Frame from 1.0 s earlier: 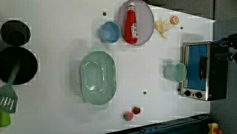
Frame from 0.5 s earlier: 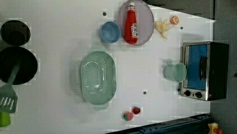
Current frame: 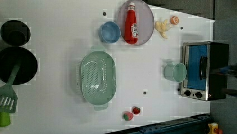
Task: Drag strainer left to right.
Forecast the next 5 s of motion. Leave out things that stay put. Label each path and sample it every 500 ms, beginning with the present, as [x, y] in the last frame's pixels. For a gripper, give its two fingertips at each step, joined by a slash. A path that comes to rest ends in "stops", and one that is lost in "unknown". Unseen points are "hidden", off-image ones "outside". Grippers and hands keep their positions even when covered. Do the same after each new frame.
green oval strainer: [97, 78] [97, 78] [97, 78] [98, 78] [104, 78] [103, 76] [105, 75] [112, 72] [123, 73] [135, 73] [146, 72]
black robot gripper: [210, 72]/[221, 91] [133, 73]/[148, 92] [105, 78]/[114, 99] [99, 75]/[105, 93] [102, 72]/[104, 88] [100, 68]/[103, 85] [105, 65]/[106, 83] [116, 64]/[116, 80] [126, 65]/[127, 81] [137, 65]/[138, 80] [149, 64]/[150, 79]

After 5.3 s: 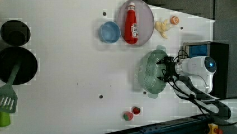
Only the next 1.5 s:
black robot gripper: [156, 63]/[157, 78] [157, 65]/[161, 80] [171, 67]/[177, 82] [210, 64]/[217, 83]

